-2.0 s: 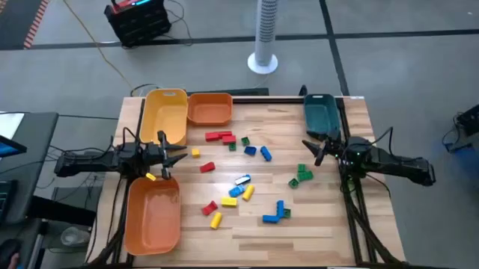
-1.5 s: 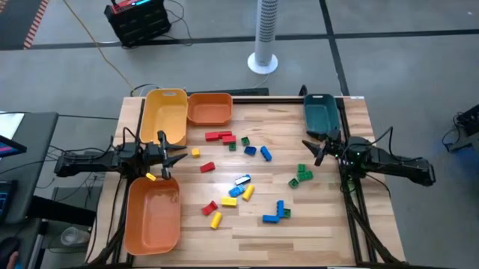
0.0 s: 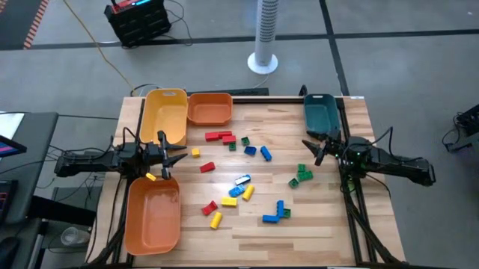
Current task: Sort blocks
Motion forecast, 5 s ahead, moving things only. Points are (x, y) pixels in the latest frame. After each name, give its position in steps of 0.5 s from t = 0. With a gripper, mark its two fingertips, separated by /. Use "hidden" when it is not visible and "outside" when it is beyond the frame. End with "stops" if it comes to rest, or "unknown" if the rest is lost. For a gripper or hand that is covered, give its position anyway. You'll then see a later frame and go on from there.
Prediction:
robot's left gripper: (187, 149)/(188, 154) (187, 148)/(188, 154) (187, 149)/(187, 154) (186, 153)/(185, 158) (182, 132)/(183, 136) (196, 129)/(198, 134) (198, 130)/(200, 135) (198, 133)/(200, 139) stops
robot's right gripper: (302, 140)/(307, 132) (303, 137)/(307, 131) (303, 139)/(307, 132) (295, 161)/(296, 150) (279, 163)/(283, 151) (263, 157)/(268, 147) (262, 156)/(268, 147) (265, 155)/(269, 147) (263, 158)/(270, 149) (269, 152)/(271, 149) (294, 121)/(297, 118)

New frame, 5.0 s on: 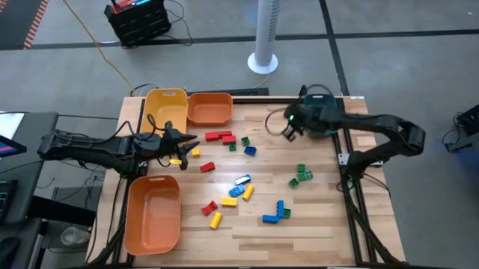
robot's left gripper: (198, 137)/(200, 142) (200, 138)/(202, 143) (200, 138)/(202, 143) (202, 142)/(204, 147) (203, 148)/(204, 153) (203, 148)/(204, 153) (202, 148)/(204, 154) (202, 147)/(204, 152) (195, 134)/(198, 139) (197, 122)/(199, 127) (195, 115)/(198, 120)
robot's right gripper: (294, 121)/(297, 118) (312, 117)/(318, 113) (295, 131)/(302, 120) (303, 178)/(303, 166) (292, 193)/(290, 180) (300, 188)/(293, 175) (294, 184)/(292, 179) (266, 159)/(266, 153) (230, 125)/(230, 119) (218, 111)/(219, 106) (217, 108)/(220, 97)

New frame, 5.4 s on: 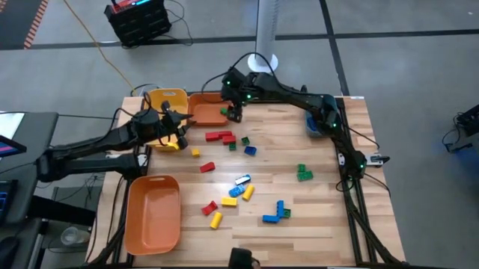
robot's left gripper: (194, 115)/(196, 120) (181, 116)/(184, 121) (184, 116)/(187, 120) (192, 114)/(195, 119) (196, 115)/(198, 120) (191, 114)/(194, 119) (189, 115)/(192, 120) (188, 118)/(191, 123) stops
robot's right gripper: (229, 113)/(232, 102) (234, 118)/(237, 106) (250, 108)/(255, 94) (249, 124)/(254, 112) (246, 141)/(250, 130) (246, 142)/(251, 132) (250, 145)/(254, 134) (249, 145)/(254, 135) (246, 154)/(250, 143) (246, 158)/(250, 147) (247, 156)/(250, 148)

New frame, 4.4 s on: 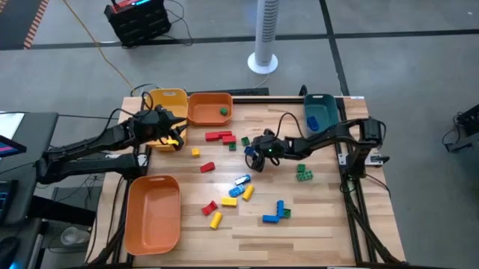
short blue brick: (250, 151) (249, 152) hidden hidden hidden hidden hidden hidden hidden (317, 129) (317, 129)
robot's left gripper: (187, 119)/(190, 123) (186, 118)/(189, 123) (188, 115)/(191, 119) (191, 105)/(194, 110) (199, 102)/(203, 107) (201, 101)/(204, 106) (203, 121)/(205, 126) (206, 129)/(207, 134) (204, 139)/(206, 144) (198, 140)/(200, 145) (190, 147)/(192, 155)
robot's right gripper: (246, 156)/(250, 145) (246, 157)/(250, 147) (252, 154)/(254, 150) (274, 141)/(278, 136) (282, 140)/(286, 136) (292, 124)/(296, 120) (317, 119)/(323, 116) (310, 116)/(321, 110) (269, 129)/(276, 119) (255, 149)/(260, 138) (248, 150)/(253, 138)

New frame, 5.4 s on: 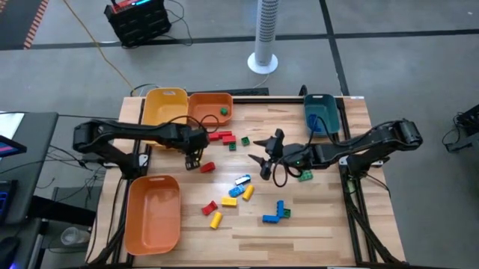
small yellow brick: (195, 152) hidden hidden hidden hidden hidden (216, 143) hidden hidden hidden hidden
robot's left gripper: (193, 146)/(195, 156) (193, 145)/(194, 155) (197, 142)/(198, 153) (195, 148)/(195, 157) (194, 152)/(194, 156) (198, 152)/(198, 157) (203, 141)/(204, 145) (213, 140)/(212, 151) (218, 140)/(210, 149) (221, 141)/(212, 148) (222, 140)/(213, 145)

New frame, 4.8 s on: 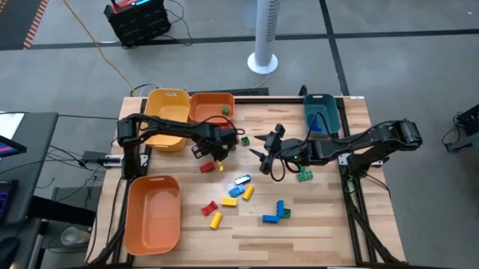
robot's left gripper: (220, 141)/(211, 147) (218, 140)/(211, 144) (215, 141)/(211, 144) (189, 126)/(188, 132) (165, 124)/(166, 130) (163, 117)/(166, 127) (214, 102)/(220, 113) (227, 118)/(230, 131) (225, 139)/(226, 152) (200, 142)/(203, 153) (200, 145)/(203, 156)
robot's right gripper: (249, 150)/(254, 138) (249, 150)/(254, 137) (249, 150)/(254, 137) (249, 150)/(254, 138) (249, 151)/(254, 139) (249, 151)/(254, 139) (249, 149)/(254, 136) (246, 136)/(253, 125) (244, 156)/(250, 144) (247, 169)/(252, 157) (245, 191)/(246, 178)

